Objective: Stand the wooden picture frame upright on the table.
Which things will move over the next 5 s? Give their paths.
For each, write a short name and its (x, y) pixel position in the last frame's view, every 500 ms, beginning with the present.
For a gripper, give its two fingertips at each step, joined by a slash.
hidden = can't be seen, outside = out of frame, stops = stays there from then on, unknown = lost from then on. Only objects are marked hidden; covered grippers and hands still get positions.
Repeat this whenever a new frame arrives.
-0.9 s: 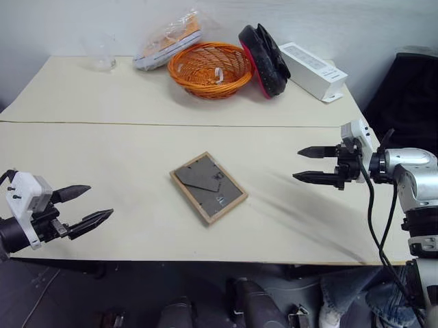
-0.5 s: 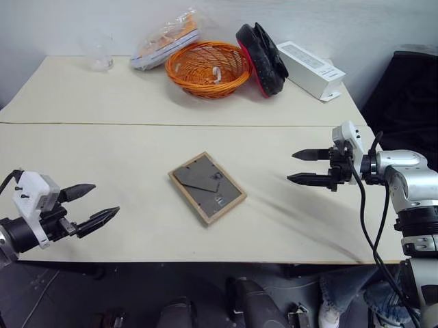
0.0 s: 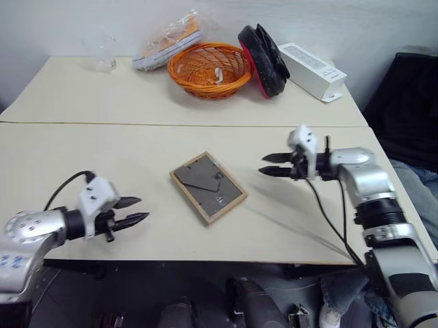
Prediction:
wooden picture frame: (208, 188) (211, 186) (212, 186) (217, 184) (227, 178) (224, 174) (221, 171) (221, 169) (223, 170) (225, 170) (219, 165)
left gripper: (142, 200)/(150, 213) (183, 186)/(183, 188) (181, 186)/(181, 189) (196, 194)/(193, 195) (223, 195)/(218, 197) (216, 190)/(212, 193) (210, 185)/(206, 188) (208, 183)/(204, 186) (209, 184)/(205, 187) (210, 184)/(206, 187) (205, 182)/(201, 184)
right gripper: (261, 159)/(258, 170) (238, 181)/(239, 184) (239, 191)/(238, 193) (243, 190)/(242, 193) (245, 186)/(245, 191) (254, 175)/(252, 188) (264, 164)/(260, 184) (262, 142)/(256, 171) (269, 137)/(264, 168) (257, 139)/(257, 167) (233, 147)/(234, 157)

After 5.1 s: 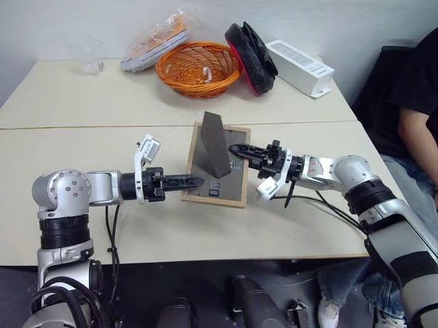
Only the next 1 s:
wooden picture frame: (218, 164) (208, 156) (201, 165)
left gripper: (204, 181)/(201, 184) (133, 165)/(149, 189) (138, 159)/(159, 183)
right gripper: (229, 148)/(229, 155) (224, 146)/(223, 163) (206, 186)/(209, 179)

